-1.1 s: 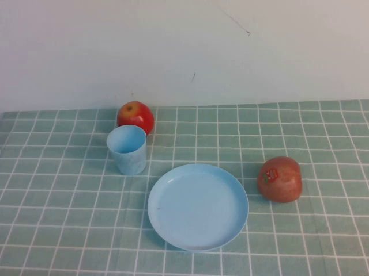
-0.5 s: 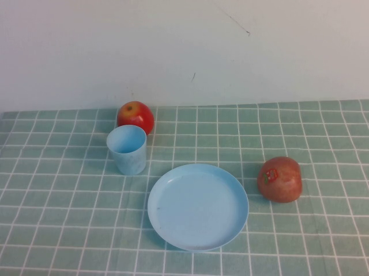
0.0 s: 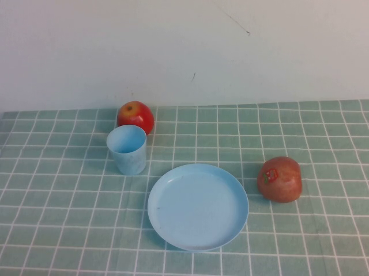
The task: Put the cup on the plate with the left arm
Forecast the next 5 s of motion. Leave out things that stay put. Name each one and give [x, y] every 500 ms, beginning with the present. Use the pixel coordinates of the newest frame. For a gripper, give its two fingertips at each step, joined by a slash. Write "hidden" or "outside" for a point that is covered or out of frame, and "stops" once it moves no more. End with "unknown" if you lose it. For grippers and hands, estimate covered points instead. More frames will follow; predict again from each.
light blue cup: [127, 150] [127, 150] [127, 150] [127, 150] [127, 150] [127, 150] [127, 150] [145, 156] [173, 167] [196, 180] [194, 200]
robot's left gripper: outside outside outside outside outside [72, 127]/[76, 127] [101, 139]/[116, 140] [113, 160]/[114, 160] [143, 125]/[144, 125] [182, 187]/[183, 187] [170, 189]/[183, 198]

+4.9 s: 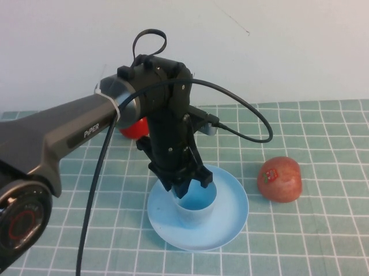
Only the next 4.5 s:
robot's left gripper: [174, 195]/[182, 200] [169, 145]/[174, 147] [143, 62]/[143, 62] [79, 48]/[79, 48] outside outside outside stops

